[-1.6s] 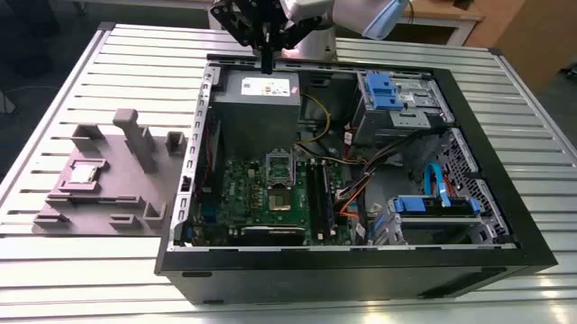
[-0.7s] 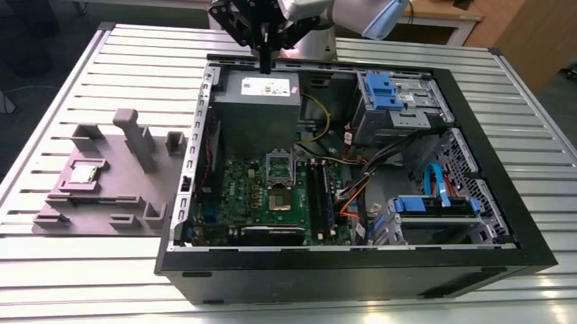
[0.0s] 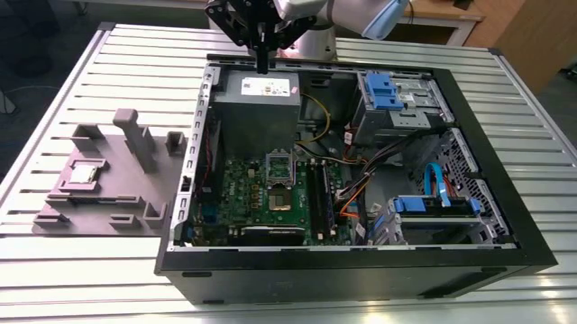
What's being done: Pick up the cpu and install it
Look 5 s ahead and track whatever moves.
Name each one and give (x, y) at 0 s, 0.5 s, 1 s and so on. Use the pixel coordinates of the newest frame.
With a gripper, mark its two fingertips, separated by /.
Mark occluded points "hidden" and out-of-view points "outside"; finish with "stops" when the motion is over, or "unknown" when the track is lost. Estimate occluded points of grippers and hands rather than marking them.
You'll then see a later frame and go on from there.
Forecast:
gripper: (264, 73)/(264, 73) (264, 73)/(264, 73) (262, 73)/(262, 73) (262, 73)/(262, 73) (261, 73)/(261, 73) (260, 73)/(260, 73) (257, 73)/(257, 73) (255, 73)/(254, 73) (251, 73)/(250, 73) (246, 73)/(245, 73) (240, 73)/(240, 73)

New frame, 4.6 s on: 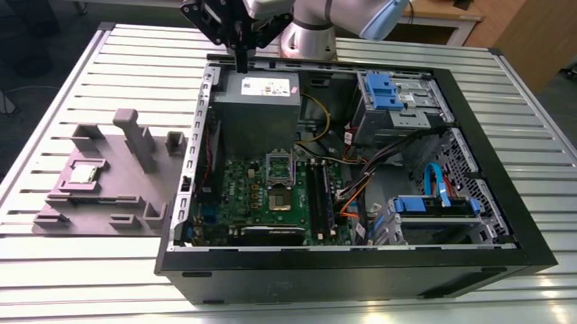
gripper: (244, 73)/(244, 73) (239, 73)/(239, 73) (236, 73)/(236, 73) (236, 73)/(236, 73) (235, 73)/(235, 73) (232, 73)/(232, 73) (228, 73)/(228, 73) (224, 73)/(224, 73) (218, 73)/(218, 73) (211, 73)/(211, 73) (204, 73)/(204, 73)

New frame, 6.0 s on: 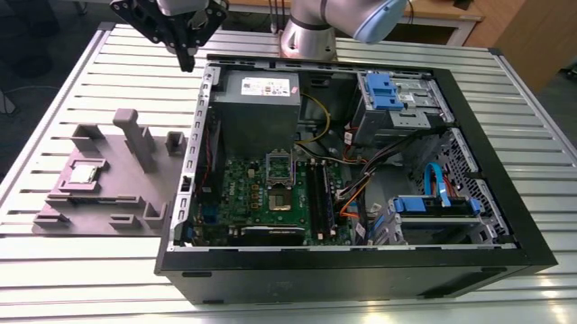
gripper: (189, 73)/(189, 73) (183, 73)/(183, 73) (180, 73)/(180, 73) (180, 73)/(180, 73) (179, 73)/(178, 73) (175, 73)/(175, 73) (171, 74)/(171, 74) (167, 74)/(167, 74) stops

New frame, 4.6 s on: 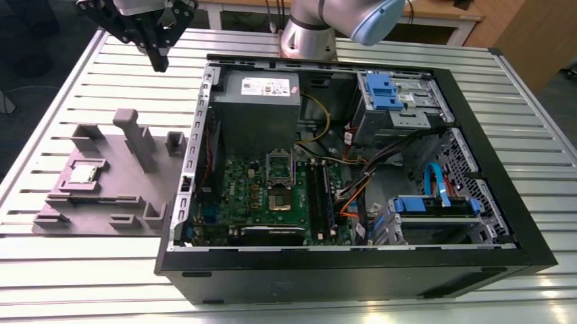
gripper: (163, 74)/(163, 74) (163, 74)/(163, 74) (162, 74)/(162, 74) (158, 76)/(158, 76) (152, 77)/(152, 77) (145, 79)/(145, 79) (141, 80)/(140, 80) (137, 81)/(136, 81) stops

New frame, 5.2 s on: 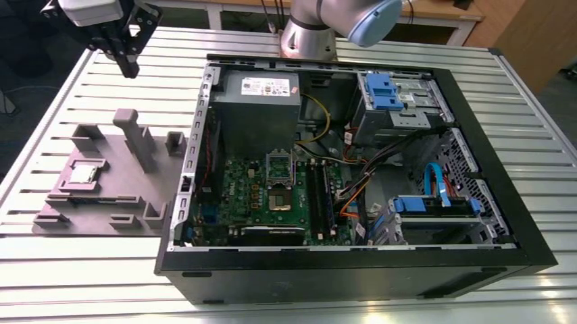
gripper: (133, 81)/(133, 81) (128, 82)/(128, 82) (123, 83)/(123, 83) (117, 84)/(117, 84) (113, 84)/(113, 84) (112, 84)/(112, 84) (110, 85)/(109, 85) (109, 85)/(109, 85) (109, 85)/(109, 85) (107, 85)/(107, 85) (101, 85)/(101, 85)

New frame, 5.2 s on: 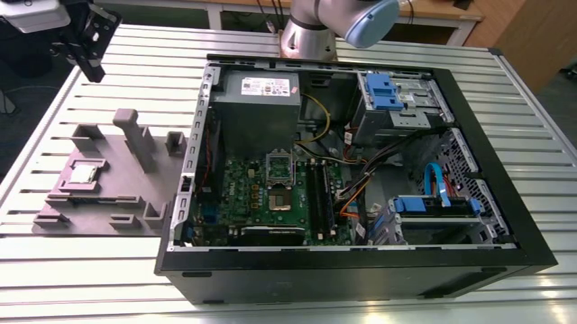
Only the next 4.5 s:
gripper: (99, 86)/(99, 86) (94, 87)/(94, 87) (88, 88)/(88, 88) (85, 91)/(85, 91) (83, 95)/(83, 95) (80, 99)/(79, 99) (76, 104)/(75, 104) (72, 107)/(72, 107) stops

